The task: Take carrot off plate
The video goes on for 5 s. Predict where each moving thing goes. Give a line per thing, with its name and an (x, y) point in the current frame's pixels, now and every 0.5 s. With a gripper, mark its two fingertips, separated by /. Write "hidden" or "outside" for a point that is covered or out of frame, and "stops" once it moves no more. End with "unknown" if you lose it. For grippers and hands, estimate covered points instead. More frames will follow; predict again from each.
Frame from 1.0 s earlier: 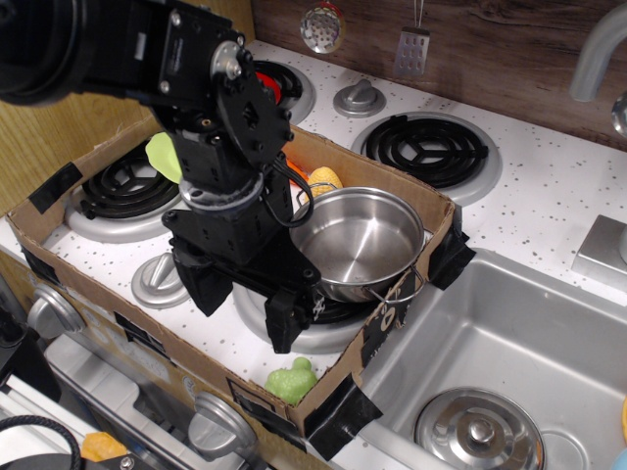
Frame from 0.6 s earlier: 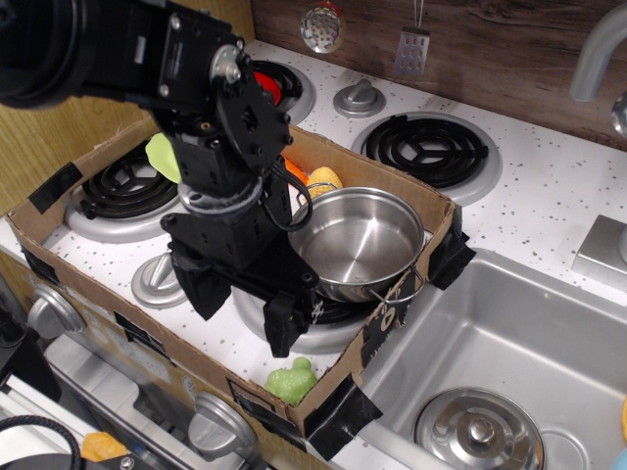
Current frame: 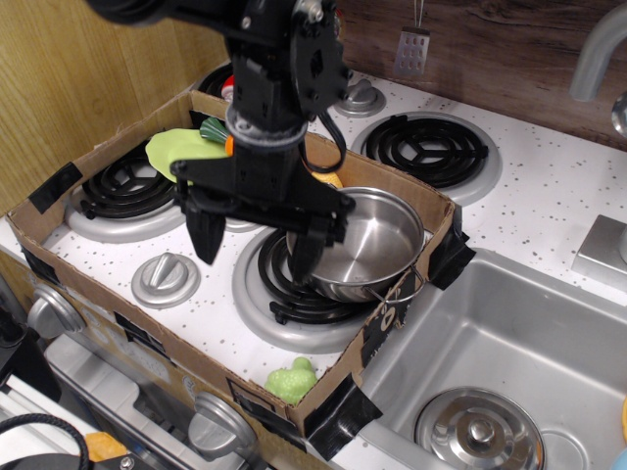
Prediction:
orange toy carrot: (258, 155) (258, 155) (258, 155) (258, 155) (258, 155) (257, 156) (255, 158) (256, 161) (254, 159) (255, 114) (214, 120)
black robot gripper: (208, 262)/(299, 282) (190, 195)/(277, 198) (192, 158)/(266, 151) (198, 143)/(262, 125) (216, 154)/(268, 125) (220, 170)/(267, 137) (222, 181)/(265, 148) (233, 173)/(264, 152) (231, 166)/(261, 149) (230, 122)/(262, 104) (186, 128)/(220, 109)

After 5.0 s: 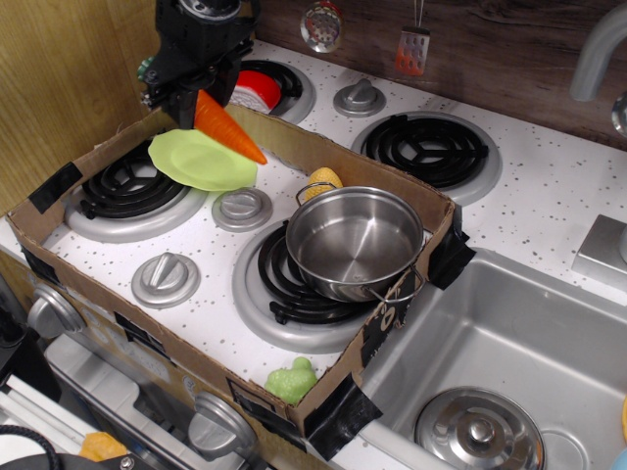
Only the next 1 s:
orange toy carrot: (214, 120) (166, 164) (136, 235)
black robot gripper: (186, 128)/(220, 109) (136, 172)/(174, 153) (106, 246)/(145, 225)

